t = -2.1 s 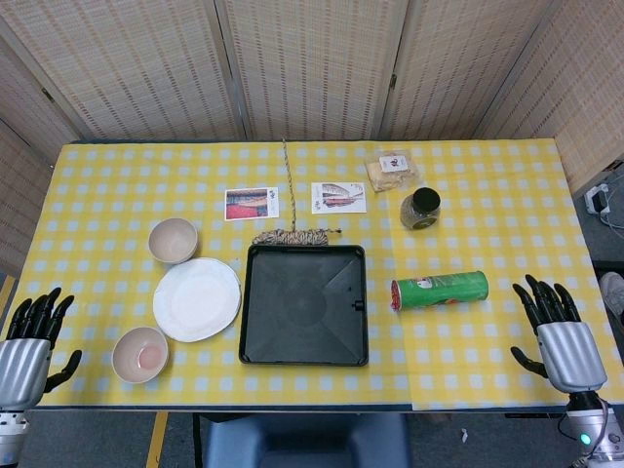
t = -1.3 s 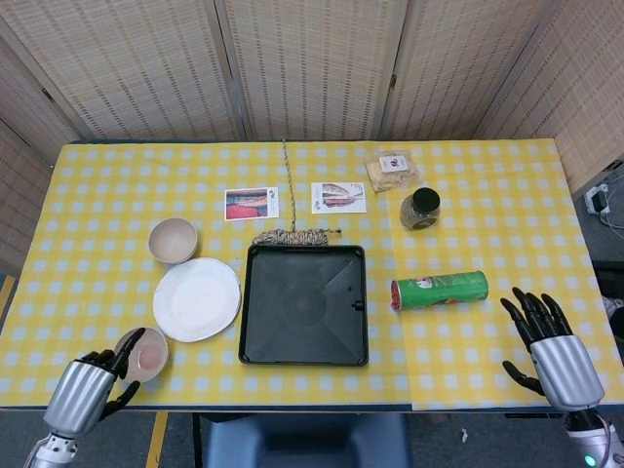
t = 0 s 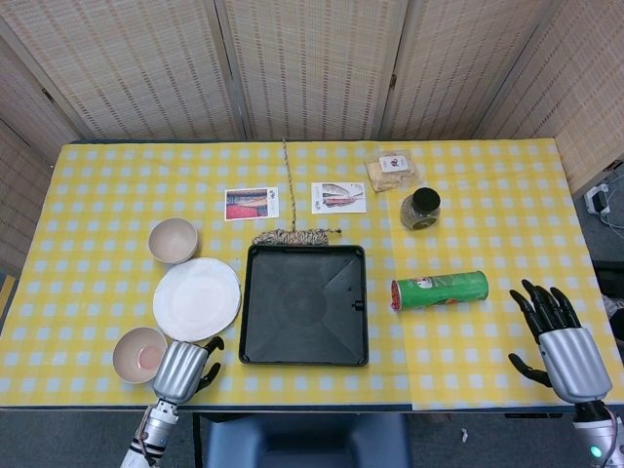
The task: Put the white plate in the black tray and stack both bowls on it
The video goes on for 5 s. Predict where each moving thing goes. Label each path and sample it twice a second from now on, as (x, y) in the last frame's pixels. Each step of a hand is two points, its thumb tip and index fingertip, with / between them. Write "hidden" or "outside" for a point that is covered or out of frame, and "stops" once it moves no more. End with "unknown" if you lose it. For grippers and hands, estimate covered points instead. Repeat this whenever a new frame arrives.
white plate: (197, 299) (197, 299) (197, 299) (198, 298) (200, 295) (213, 294) (251, 297) (282, 294) (303, 300) (300, 304) (299, 305)
left robot hand: (217, 365)/(221, 346) (212, 354)/(215, 332) (204, 342)/(206, 321) (200, 336)/(201, 319) (200, 329)/(201, 318) (207, 331)/(208, 320) (238, 338)/(242, 326) (270, 328)/(276, 316) (291, 330)/(298, 318) (274, 343)/(286, 305) (230, 351)/(241, 311)
right robot hand: (510, 355)/(511, 292) (522, 360)/(528, 294) (527, 361)/(535, 295) (527, 362)/(535, 296) (527, 363)/(535, 296) (522, 365)/(529, 299) (518, 368)/(523, 302) (530, 366)/(538, 298) (538, 365)/(549, 296) (543, 368)/(557, 300) (553, 369)/(574, 301)

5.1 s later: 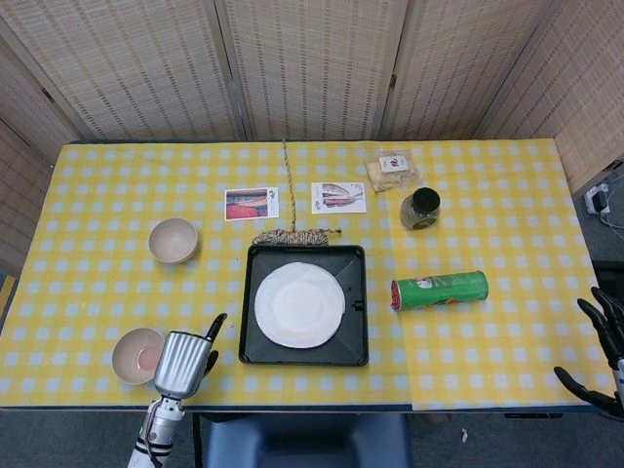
beige bowl with pink centre: (139, 355) (139, 355) (139, 355) (139, 353) (146, 347) (177, 329) (214, 308) (251, 294) (284, 302) (292, 301) (301, 298)
left robot hand: (215, 353)/(225, 315) (174, 367)/(180, 332) (157, 381)/(162, 347) (151, 381)/(153, 361) (144, 375)/(143, 362) (167, 352)/(169, 338) (200, 326)/(205, 312) (239, 312)/(244, 297) (275, 319)/(280, 305) (281, 318)/(286, 304) (285, 323)/(291, 306)
right robot hand: (556, 369)/(579, 300) (544, 369)/(561, 301) (538, 368)/(551, 301) (532, 367)/(543, 301) (529, 363)/(539, 297) (529, 361)/(540, 295) (533, 358)/(546, 291) (545, 351)/(560, 282) (548, 350)/(565, 280) stops

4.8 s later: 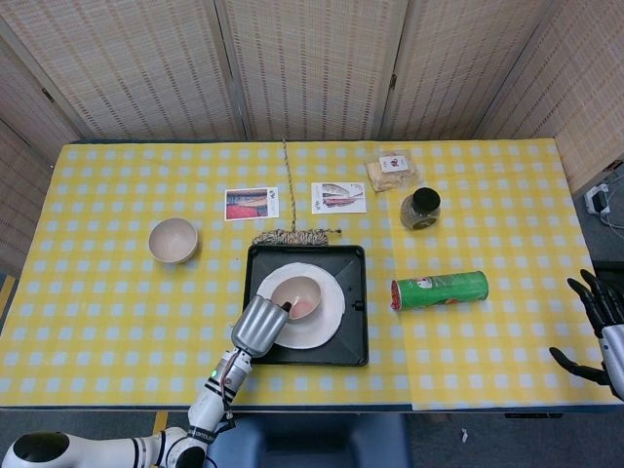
beige bowl with pink centre: (296, 299) (309, 296) stops
plain beige bowl: (174, 241) (174, 241) (174, 241) (174, 241) (174, 241) (174, 241) (174, 236) (197, 244) (252, 275) (293, 283) (303, 284)
left robot hand: (284, 320)/(289, 305) (287, 327)/(294, 307) (218, 289)/(224, 266) (163, 270)/(162, 247) (175, 274)/(174, 254) (173, 267)/(172, 248) (177, 260)/(176, 248) (193, 269)/(193, 258) (237, 301)/(242, 286) (280, 307)/(287, 292) (291, 306)/(297, 292)
right robot hand: (551, 349)/(568, 280) (550, 351)/(567, 282) (552, 350)/(570, 281) (544, 347)/(561, 279) (544, 348)/(561, 280) (548, 346)/(566, 278) (549, 345)/(567, 277) (540, 350)/(555, 282) (537, 359)/(549, 290) (539, 367)/(551, 297) (543, 367)/(555, 296)

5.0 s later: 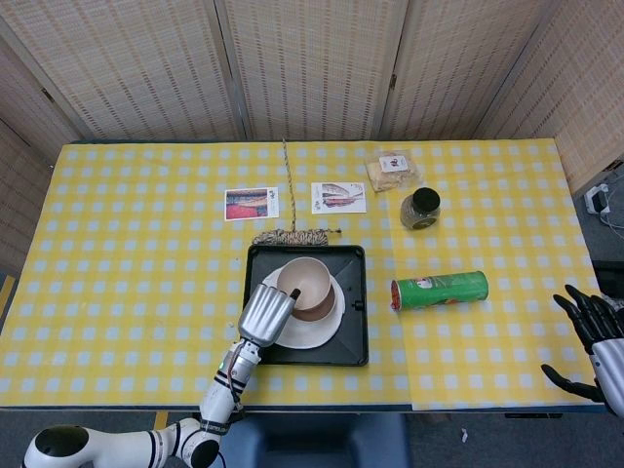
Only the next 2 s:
plain beige bowl: (303, 284) (311, 292) stops
left robot hand: (291, 306)/(297, 292) (295, 313)/(302, 298) (278, 308)/(289, 283) (154, 323)/(153, 278) (89, 355)/(74, 298)
right robot hand: (543, 367)/(555, 296) (544, 366)/(556, 295) (540, 368)/(550, 297) (529, 368)/(535, 299) (521, 366)/(524, 297)

